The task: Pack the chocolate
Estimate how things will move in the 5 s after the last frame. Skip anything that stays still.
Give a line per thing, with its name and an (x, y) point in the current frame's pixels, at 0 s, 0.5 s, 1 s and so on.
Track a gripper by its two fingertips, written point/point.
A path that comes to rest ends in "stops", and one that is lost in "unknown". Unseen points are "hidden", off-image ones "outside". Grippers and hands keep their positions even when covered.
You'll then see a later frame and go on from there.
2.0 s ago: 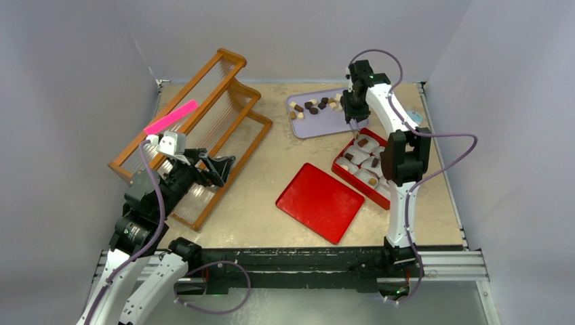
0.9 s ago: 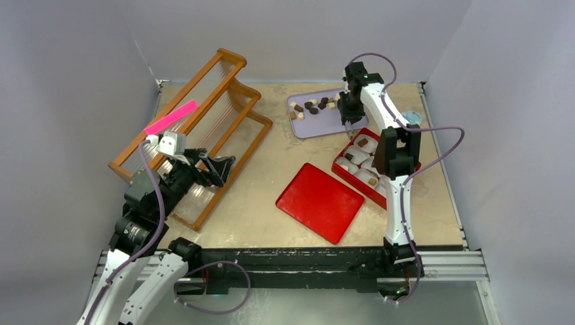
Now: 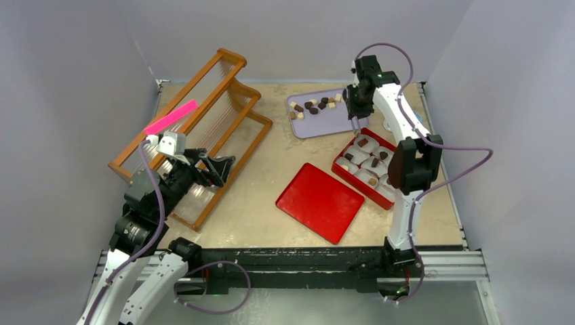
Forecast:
metal tongs with black tips: (353, 114) (369, 139) (383, 174) (387, 192) (387, 201) (386, 198) (382, 180) (344, 159) (299, 162) (275, 167) (270, 170)
robot's right gripper: (350, 118)/(355, 118) (367, 139)/(372, 140) (382, 179)/(387, 179) (385, 199)/(390, 201) (384, 209)/(390, 211) (383, 204)/(391, 206) (380, 181)/(388, 184) (341, 158)/(348, 160) (286, 166)/(293, 167) (266, 169)/(275, 172) (262, 174)/(274, 178)

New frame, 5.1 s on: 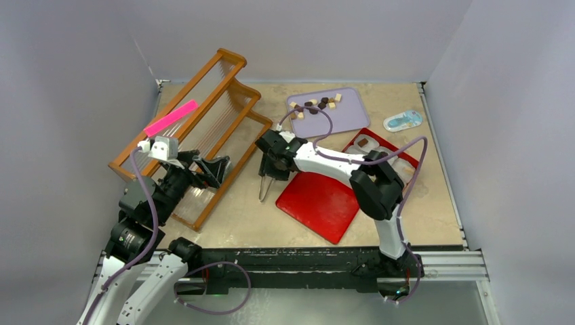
red box lid: (320, 203) (320, 203) (320, 203) (320, 203) (319, 203) (315, 206) (307, 212) (304, 217) (300, 219) (298, 219) (295, 205)
robot's left gripper: (199, 149)/(227, 155) (199, 149)/(227, 155) (198, 149)/(226, 155) (198, 150)/(226, 155) (198, 150)/(226, 155) (209, 153)/(234, 164) (249, 168)/(256, 192) (262, 183)/(259, 205) (270, 186)/(265, 205) (274, 189)/(270, 202) (272, 189)/(271, 196)
robot's right gripper: (264, 174)/(276, 177) (280, 190)/(287, 187) (286, 209)/(291, 204) (283, 215)/(287, 211) (284, 213)/(284, 213) (279, 208)/(279, 208) (280, 213)/(280, 213) (284, 225)/(284, 225) (283, 223)/(283, 223) (283, 224)/(283, 224) (286, 217)/(287, 215)

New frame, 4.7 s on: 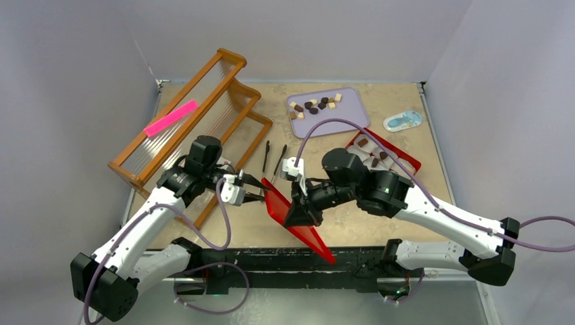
red box lid: (298, 220) (292, 192) (291, 168) (313, 158) (330, 143) (320, 157) (306, 186) stops
robot's left gripper: (273, 192)/(271, 198) (275, 180)/(274, 185) (279, 146)/(280, 147) (293, 132)/(293, 132) (330, 127)/(330, 127) (342, 123)/(342, 123) (330, 129)/(332, 129) (286, 154)/(302, 158) (250, 141)/(276, 150) (240, 148)/(267, 158) (231, 149)/(260, 158)
robot's right gripper: (283, 224)/(283, 224) (293, 198)/(301, 185) (315, 169)/(334, 152) (309, 168)/(329, 154) (314, 161)/(334, 148) (320, 150)/(348, 145) (342, 133)/(372, 137) (331, 177)/(349, 179) (331, 200)/(339, 206) (324, 207)/(329, 212) (326, 214)/(327, 215)

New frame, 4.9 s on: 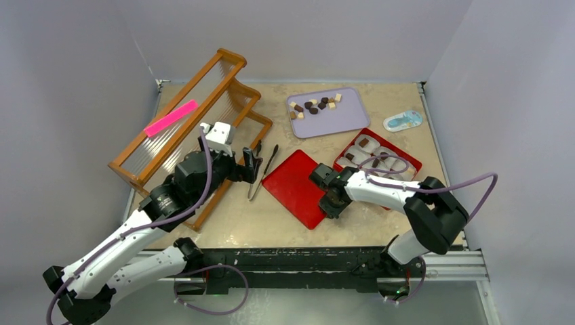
red box lid: (305, 189) (310, 182) (315, 176) (310, 177) (305, 168) (301, 174) (299, 179) (297, 181) (296, 180) (316, 157) (349, 132)
robot's left gripper: (231, 149)/(260, 158) (234, 149)/(260, 157) (278, 167)/(285, 187) (303, 190)/(297, 210) (315, 193)/(307, 210) (311, 193)/(310, 196) (304, 181)/(304, 184) (306, 183)/(305, 186) (307, 168)/(308, 180) (275, 109)/(295, 124) (281, 110)/(297, 114)
robot's right gripper: (325, 213)/(327, 215) (337, 209)/(337, 209) (344, 202)/(344, 202) (340, 203)/(340, 203) (335, 197)/(335, 197) (330, 194)/(332, 196) (328, 179)/(339, 172) (317, 198)/(324, 170) (307, 184)/(307, 182) (324, 144)/(326, 144) (374, 124)/(375, 125)

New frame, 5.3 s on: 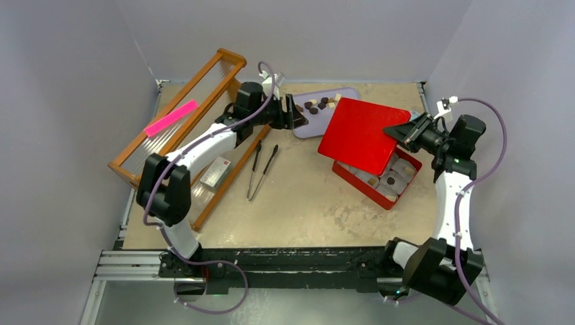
red box lid: (364, 136) (371, 143) (376, 147) (378, 151) (376, 162) stops
robot's left gripper: (294, 120)/(307, 121) (319, 133)/(330, 135) (327, 142)/(335, 144) (333, 148)/(339, 151) stops
robot's right gripper: (385, 129)/(385, 130) (392, 135)/(392, 136) (398, 140)/(398, 141) (401, 144)/(402, 148) (412, 159)/(417, 169) (419, 170)/(425, 181) (413, 177)/(416, 184) (413, 173)/(419, 185) (403, 178)/(408, 191) (398, 178)/(401, 188) (396, 177)/(398, 185)

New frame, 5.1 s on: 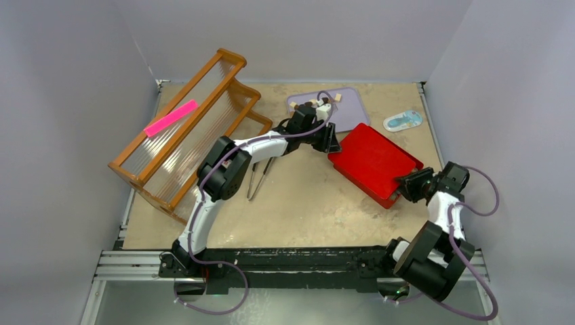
robot's left gripper: (337, 148)/(341, 149) (337, 147)/(342, 149) (335, 146)/(343, 150) (335, 146)/(343, 150) (337, 147)/(342, 149) (338, 147)/(343, 150) (338, 147)/(344, 150) (339, 148)/(344, 150) (334, 141)/(343, 145) (299, 135)/(316, 145) (261, 150)/(283, 166)
robot's right gripper: (395, 178)/(397, 185) (399, 175)/(400, 177) (401, 175)/(401, 177) (406, 175)/(407, 178) (409, 179)/(410, 181) (413, 186)/(416, 191) (418, 174)/(418, 174) (407, 169)/(407, 169) (417, 168)/(417, 168) (400, 142)/(400, 142) (376, 128)/(376, 128)

